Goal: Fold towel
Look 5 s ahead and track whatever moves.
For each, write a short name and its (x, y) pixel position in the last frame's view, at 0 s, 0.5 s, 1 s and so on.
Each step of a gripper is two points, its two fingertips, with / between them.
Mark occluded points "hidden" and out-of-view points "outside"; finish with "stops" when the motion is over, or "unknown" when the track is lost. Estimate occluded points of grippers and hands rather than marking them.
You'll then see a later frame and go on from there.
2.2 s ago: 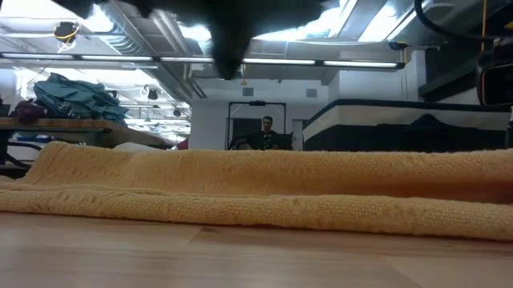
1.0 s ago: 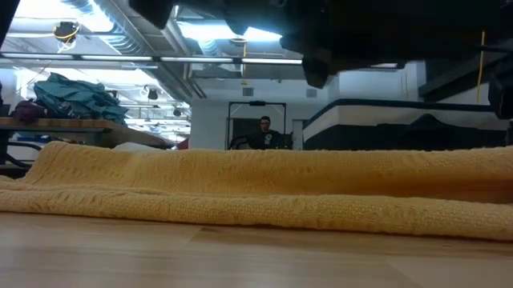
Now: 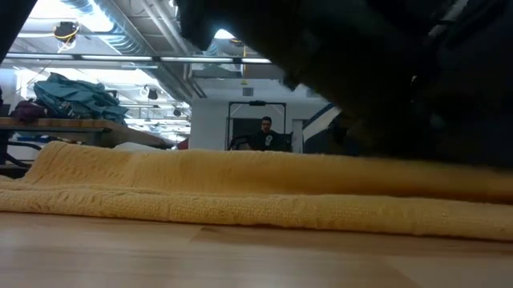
yellow towel: (256, 192) (261, 206) stops
robot's left gripper: (509, 173)/outside outside outside outside outside outside outside outside outside (487, 238)/outside (499, 241)/outside
robot's right gripper: (478, 151)/(476, 168) (476, 147)/(474, 164) (477, 147)/(475, 164) outside/(511, 149) outside outside outside outside outside outside outside

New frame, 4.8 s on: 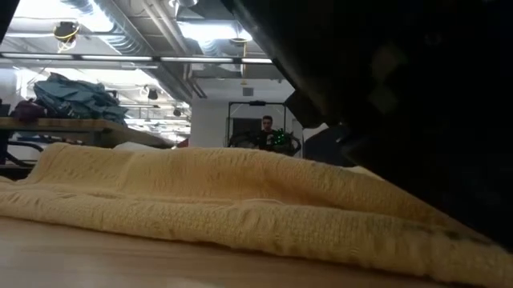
yellow towel: (256, 206) (261, 209) (301, 174) (305, 168) (310, 163) (311, 157) (309, 152) (309, 152) (313, 158) (269, 132) (204, 132)
robot's left gripper: (486, 235)/outside outside outside outside outside outside outside (173, 153)/(173, 153) (309, 142)/(309, 142) (271, 65)/(271, 65) (198, 36)/(198, 36)
robot's right gripper: outside outside outside (395, 37)/(395, 41) (343, 51)/(343, 58) (305, 77)/(305, 83) (308, 82)/(308, 87) (307, 79)/(307, 85) (293, 51)/(294, 57) (236, 1)/(237, 7) outside

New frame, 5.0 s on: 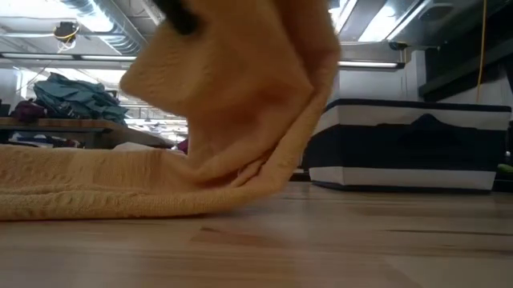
yellow towel: (204, 132) (105, 136) (100, 136) (100, 137) (102, 144) (104, 152) (106, 155) (108, 158) (107, 157) (105, 153) (103, 151)
robot's left gripper: (198, 36)/(198, 36) (93, 47)/(93, 47) (74, 78)/(74, 82) (7, 73)/outside outside outside outside outside outside outside outside
robot's right gripper: outside outside outside/(94, 11) outside/(106, 37) outside/(108, 33) outside/(102, 56) outside/(95, 51) (94, 50)/(131, 115) (96, 57)/(131, 116) stops

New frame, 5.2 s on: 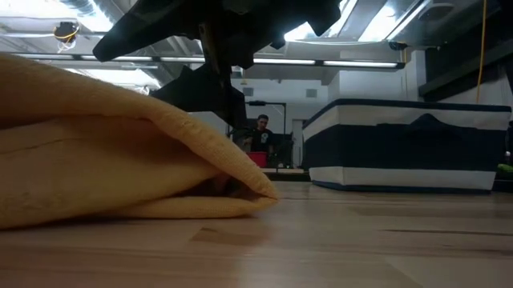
yellow towel: (103, 150) (103, 162) (104, 174) (101, 171) (100, 170) (100, 170) (100, 170) (100, 170) (100, 170) (92, 163) (83, 154)
robot's left gripper: outside outside outside (7, 69)/(9, 68) outside outside outside outside outside outside outside
robot's right gripper: (96, 58)/(130, 116) (105, 97)/(138, 138) (111, 187)/(146, 200) (84, 123)/(121, 154) (67, 47)/(103, 107) (45, 28)/(89, 84) (46, 41)/(90, 88) (27, 113)/(81, 138) (44, 128)/(66, 137) (39, 112)/(41, 113) outside

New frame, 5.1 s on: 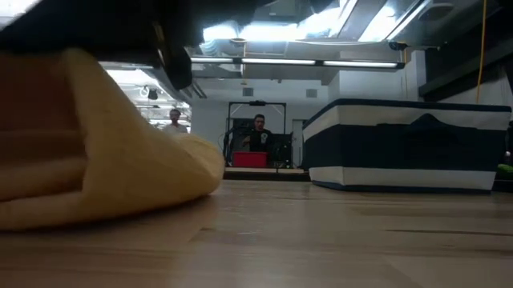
yellow towel: (80, 152) (82, 156) (84, 160) (79, 166) (76, 169) (76, 170) (76, 170) (76, 172) (76, 174) stops
robot's left gripper: outside outside outside outside outside outside (13, 87)/(17, 87) outside outside outside (19, 26)/(19, 26)
robot's right gripper: (4, 44)/(5, 45) (22, 70)/(24, 72) (14, 72)/(17, 73) outside/(41, 95) outside/(34, 84) outside/(18, 60) (64, 83)/(89, 101) (170, 187)/(180, 188) (174, 192)/(184, 193) (141, 128)/(151, 136) (150, 80)/(155, 85)

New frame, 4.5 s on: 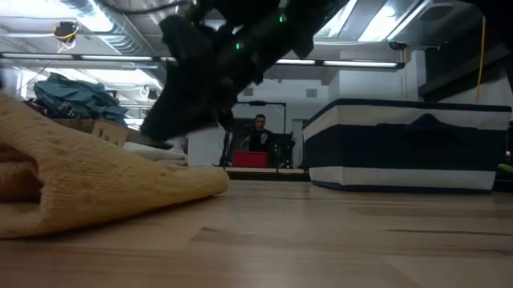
yellow towel: (72, 175) (72, 175) (72, 175) (72, 175) (72, 175) (77, 180) (82, 187) (88, 193) (102, 194) (126, 193) (126, 190)
robot's left gripper: outside (18, 26)/(19, 26) (14, 7)/(14, 6) (63, 64)/(63, 63) (56, 103)/(53, 94) (50, 118)/(9, 79) (37, 194)/outside (35, 228)/(7, 231) (37, 227)/(37, 224) (32, 206)/(32, 205) (139, 175)/(153, 122)
robot's right gripper: (141, 133)/(151, 141) (148, 77)/(154, 83) (183, 117)/(184, 117) (227, 149)/(219, 143) (232, 152)/(222, 146) (251, 159)/(219, 142) (242, 196)/(206, 174) (237, 202)/(208, 182) (245, 202)/(244, 201) (283, 202)/(282, 202) (269, 194)/(265, 192)

